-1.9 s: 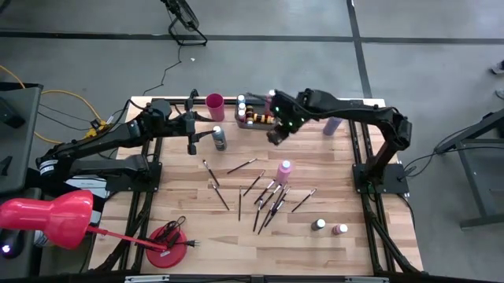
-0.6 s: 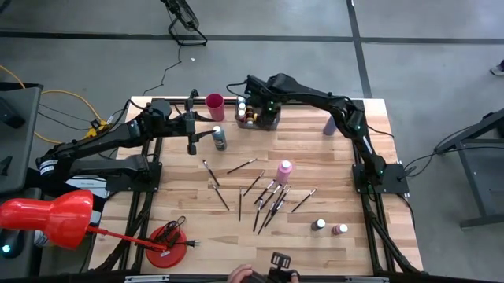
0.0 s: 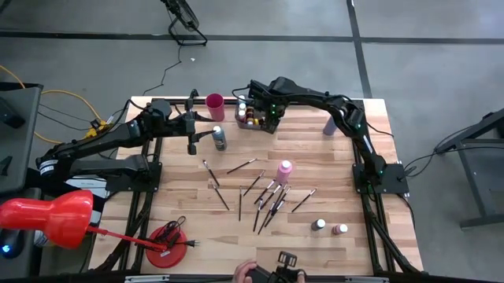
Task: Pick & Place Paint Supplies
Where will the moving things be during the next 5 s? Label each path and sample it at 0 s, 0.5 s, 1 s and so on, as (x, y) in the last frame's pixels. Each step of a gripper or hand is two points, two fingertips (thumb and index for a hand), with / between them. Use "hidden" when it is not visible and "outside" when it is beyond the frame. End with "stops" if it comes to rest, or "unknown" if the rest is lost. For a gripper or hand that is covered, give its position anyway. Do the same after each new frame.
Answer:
hand on the left: (250, 278)/(256, 264) (251, 279)/(257, 265) (263, 281)/(268, 275) outside outside outside outside outside outside outside outside
robot's right gripper: (275, 122)/(277, 117) (274, 122)/(277, 115) (278, 123)/(284, 114) (297, 139)/(304, 130) (326, 181)/(337, 175) (338, 211)/(350, 205) (340, 228)/(352, 223) (337, 228)/(349, 223) (336, 233)/(348, 228) (338, 231)/(345, 229) (341, 224)/(346, 222)

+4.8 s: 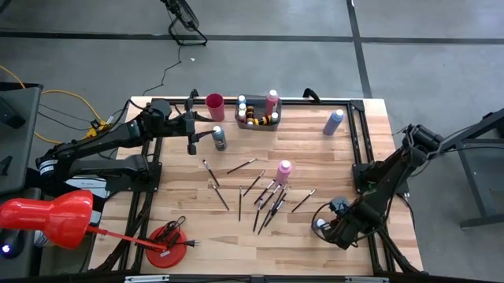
small pink paint bottle: hidden (324, 183) (301, 151) (271, 120) (262, 115) (262, 116) hidden hidden hidden hidden hidden
hand on the left: outside outside outside outside (266, 278)/(272, 273) (266, 269)/(272, 263) (264, 265)/(270, 259) (262, 264)/(268, 258) (261, 266)/(268, 259) (261, 267)/(268, 261) outside
robot's right gripper: (339, 231)/(344, 229) (342, 198)/(347, 194) (305, 144)/(310, 141) (274, 115)/(278, 111) (265, 114)/(269, 110) (277, 109)/(280, 105) (276, 114)/(279, 110) (266, 117)/(269, 113) (272, 120)/(274, 115) stops

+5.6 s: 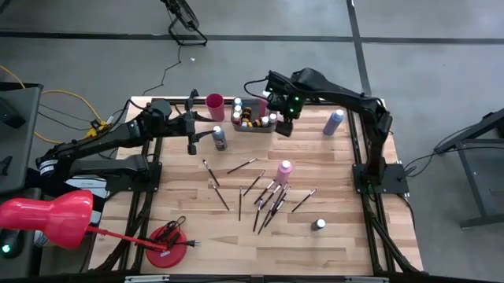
small grey paint bottle: (318, 225) (318, 225) (318, 225) (318, 225) hidden hidden hidden hidden (304, 143) (285, 113) (273, 109)
robot's right gripper: (281, 132)/(285, 122) (306, 155)/(310, 144) (322, 185)/(333, 178) (314, 211)/(326, 206) (317, 228)/(328, 221) (317, 227)/(325, 222) (318, 226)/(323, 223) (322, 193)/(327, 189) (306, 127)/(311, 124) (281, 109)/(285, 105) (278, 106)/(282, 102)

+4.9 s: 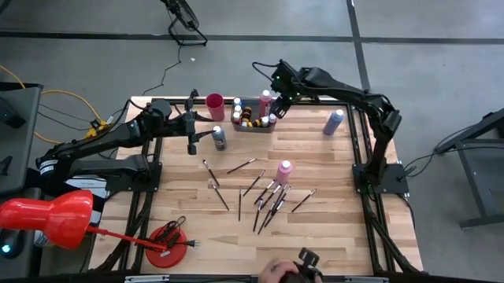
hand on the left: (283, 281)/(297, 270) (285, 273)/(290, 260) (281, 268)/(283, 255) (282, 269)/(284, 257) (289, 273)/(290, 261) (299, 281)/(310, 275) outside outside outside outside outside
hand on the right: (314, 281)/(317, 276) (313, 278)/(311, 269) (309, 275)/(306, 264) (310, 274)/(307, 263) (315, 276)/(312, 263) (321, 281)/(324, 278) outside outside outside outside outside
robot's right gripper: (279, 105)/(282, 101) (275, 106)/(278, 101) (274, 108)/(276, 104) (274, 111)/(276, 106) (274, 112)/(279, 102) (280, 113)/(286, 103) (296, 127)/(302, 118) (311, 121)/(319, 113) (310, 129)/(315, 120) (293, 156)/(296, 145) (285, 170)/(286, 159)

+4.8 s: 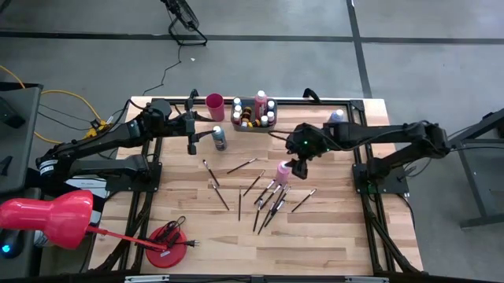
large light pink paint bottle: (283, 172) (282, 174) (283, 173) (283, 173) (283, 173) (283, 173) (281, 168) (269, 138) (256, 113) (248, 101) (247, 99)
robot's right gripper: (285, 166)/(287, 155) (285, 169)/(286, 158) (290, 164)/(291, 153) (291, 173)/(292, 161) (283, 172)/(285, 161) (282, 170)/(283, 162) (282, 168)/(283, 162) (273, 130)/(275, 124) (247, 98)/(250, 94) (242, 94)/(246, 90) (241, 92)/(244, 88)

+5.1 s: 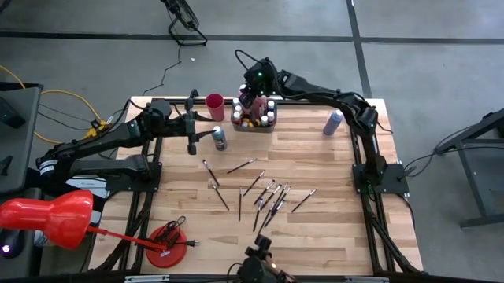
hand on the right: (283, 278)/(273, 266) (282, 280)/(272, 267) (281, 281)/(272, 270) outside outside (273, 280)/(265, 268) (272, 280)/(264, 268) (273, 280)/(266, 269) (274, 278)/(270, 265) (280, 280)/(277, 267) (287, 280)/(279, 267)
robot's right gripper: (240, 92)/(243, 89) (238, 94)/(242, 91) (240, 95)/(244, 92) (232, 96)/(236, 92) (236, 89)/(241, 86) (235, 90)/(240, 87) (232, 94)/(237, 90) (233, 97)/(239, 91) (235, 97)/(244, 89) (244, 108)/(250, 97) (254, 119)/(255, 106)

